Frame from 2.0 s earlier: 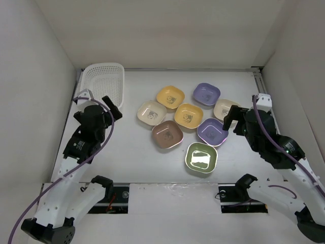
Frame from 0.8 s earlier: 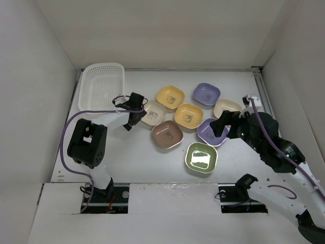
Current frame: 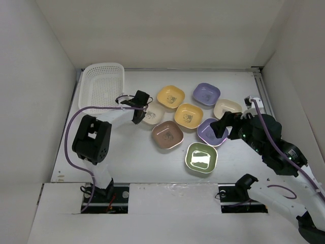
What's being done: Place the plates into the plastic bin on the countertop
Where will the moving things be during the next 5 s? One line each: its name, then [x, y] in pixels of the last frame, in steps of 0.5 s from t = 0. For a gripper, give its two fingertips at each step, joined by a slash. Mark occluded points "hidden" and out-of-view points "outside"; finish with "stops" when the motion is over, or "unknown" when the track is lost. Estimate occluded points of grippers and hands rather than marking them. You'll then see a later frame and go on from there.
cream plate: [151, 112] [152, 83] [111, 69] [106, 79] [108, 84] stops
brown plate: [168, 135] [168, 135] [168, 135] [168, 135] [168, 135] [168, 135] [168, 135] [165, 134] [145, 120] [104, 68] [106, 69]
robot's left gripper: [138, 119]/[139, 119] [135, 92]/[135, 91] [92, 78]/[92, 77] [95, 90]/[97, 86] [89, 82]/[97, 66] [147, 126]/[164, 120] [144, 150]/[161, 143] [152, 143]/[157, 140] [137, 130]/[138, 129] [96, 83]/[96, 82] [104, 81]/[105, 81]
robot's right gripper: [211, 123]/[229, 122] [211, 123]/[229, 121] [205, 129]/[221, 126] [209, 132]/[224, 128] [209, 131]/[225, 127] [210, 126]/[227, 122] [211, 126]/[227, 123] [211, 127]/[228, 123] [211, 127]/[227, 123] [203, 126]/[219, 122] [196, 129]/[211, 124]

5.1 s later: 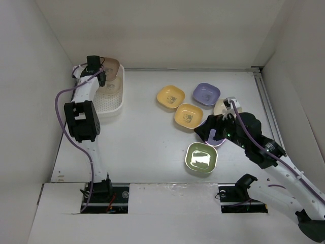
brown plate: [107, 69] [109, 81] [108, 83] [108, 83] [108, 83] [108, 83] [108, 83] [108, 83] [108, 83] [108, 83] hidden
yellow plate: [171, 97] [171, 97] [171, 97] [171, 97] [171, 97] [171, 97] [132, 75] [104, 70] [109, 80] stops
robot's left gripper: [103, 81]/[103, 80] [105, 90]/[106, 82] [107, 79]/[113, 62] [152, 103]/[164, 91] [159, 108]/[168, 97] [162, 104]/[162, 104] [129, 70]/[130, 69] [97, 84]/[98, 84] [102, 93]/[103, 91] [100, 95]/[105, 79] [154, 113]/[167, 99]
robot's right gripper: [195, 129]/[210, 125] [194, 128]/[209, 124] [194, 128]/[209, 124] [202, 124]/[219, 121] [207, 125]/[223, 123] [208, 125]/[224, 123] [207, 125]/[224, 123] [204, 127]/[220, 124] [203, 128]/[219, 124] [203, 128]/[218, 124] [211, 119]/[228, 120]

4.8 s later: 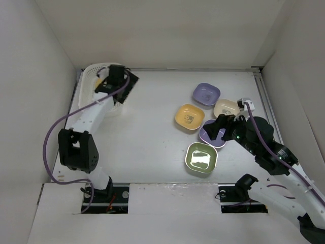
yellow plate: [189, 116] [189, 116] [189, 116] [180, 104] [154, 71] [105, 71] [107, 82] stops
green plate: [201, 158] [201, 158] [201, 158] [201, 158] [201, 158] [201, 158] [201, 158] [201, 158] [201, 158] [201, 158] [195, 152]
robot's left gripper: [126, 95]/[136, 80] [170, 128]/[183, 115] [174, 126]/[183, 115] [172, 119]/[172, 118] [139, 79]/[140, 78] [93, 78]/[93, 78] [93, 84]/[96, 82] [84, 82]/[97, 70] [128, 117]/[139, 110] [174, 149]/[192, 150] [179, 150]/[181, 150]
robot's right gripper: [204, 125]/[221, 123] [217, 117]/[234, 118] [218, 123]/[234, 123] [218, 124]/[233, 123] [218, 124]/[233, 123] [216, 125]/[231, 124] [215, 127]/[230, 125] [214, 125]/[230, 124] [221, 118]/[239, 118] [226, 117]/[244, 117] [228, 118]/[246, 118]

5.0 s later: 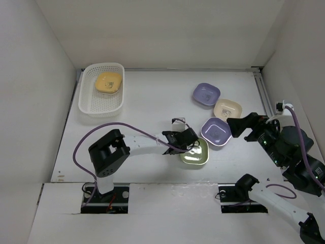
green plate: [194, 151] [138, 102] [105, 73] [104, 81] [108, 82] stops
purple plate: [216, 132] [217, 132] [217, 132] [217, 132] [217, 132] [217, 132] [217, 132] [217, 132] [196, 126] [127, 72] [102, 66]
cream plate: [227, 111] [229, 109] [229, 109] [229, 109] [229, 109] [229, 109] [229, 109] [229, 109] [234, 101] stops
robot's left gripper: [180, 148]/[180, 148] [127, 104]/[128, 103] [90, 79]/[90, 78] [98, 90]/[98, 89] [100, 97]/[106, 81] [174, 94]/[191, 90] [193, 129]/[209, 134] [192, 125]/[205, 129] [183, 124]/[184, 124] [115, 80]/[116, 80] [99, 83]/[100, 83]
robot's right gripper: [228, 118]/[246, 118] [224, 118]/[241, 118] [210, 122]/[226, 120] [208, 122]/[224, 120] [209, 122]/[225, 120] [227, 111]/[245, 113] [248, 114]/[265, 120] [238, 118]/[256, 121] [234, 118]/[252, 121] [223, 117]/[240, 119] [214, 121]/[230, 120]

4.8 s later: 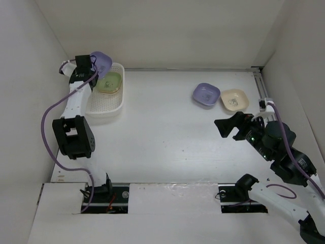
purple plate: [99, 65] [108, 69] [111, 79] [109, 80] stops
purple plate: [207, 94] [207, 94] [207, 94] [207, 94] [207, 94] [207, 94] [207, 94] [202, 93] [167, 76] [119, 63] [103, 75]
robot's left gripper: [94, 79]/[94, 79] [107, 83]/[107, 83] [110, 91]/[110, 90] [102, 90]/[103, 74] [139, 84]/[152, 72] [183, 92]/[199, 91] [184, 93]/[199, 91] [189, 94]/[190, 94] [164, 88]/[165, 88] [100, 68]/[100, 68] [90, 83]/[90, 82]
robot's right gripper: [216, 120]/[232, 120] [212, 122]/[228, 121] [212, 122]/[228, 121] [211, 122]/[227, 121] [208, 113]/[226, 116] [224, 111]/[241, 115] [225, 120]/[242, 122] [228, 123]/[245, 123] [226, 124]/[243, 123] [219, 125]/[234, 124] [218, 126]/[233, 124]

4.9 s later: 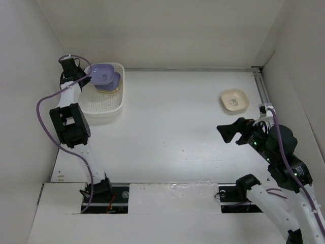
purple plate: [102, 74] [106, 79] stops
cream plate: [235, 100] [235, 100] [235, 100] [235, 100] [230, 99] [199, 100] [174, 106] [153, 92] [114, 73] [106, 75] [108, 79]
robot's left gripper: [89, 79]/[89, 79] [90, 84]/[95, 80] [91, 78]/[103, 66] [146, 99]/[163, 94] [144, 114]/[161, 110] [147, 106]/[164, 102] [153, 105]/[168, 103] [153, 99]/[154, 99] [90, 83]/[90, 82] [98, 86]/[98, 85] [96, 91]/[100, 75]
robot's right gripper: [218, 126]/[233, 125] [216, 125]/[232, 124] [211, 109]/[227, 112] [236, 99]/[248, 109] [240, 106]/[243, 110] [221, 98]/[221, 98] [190, 102]/[190, 102] [180, 104]/[196, 104] [184, 120]/[199, 120] [183, 120]/[198, 119] [181, 121]/[196, 120]

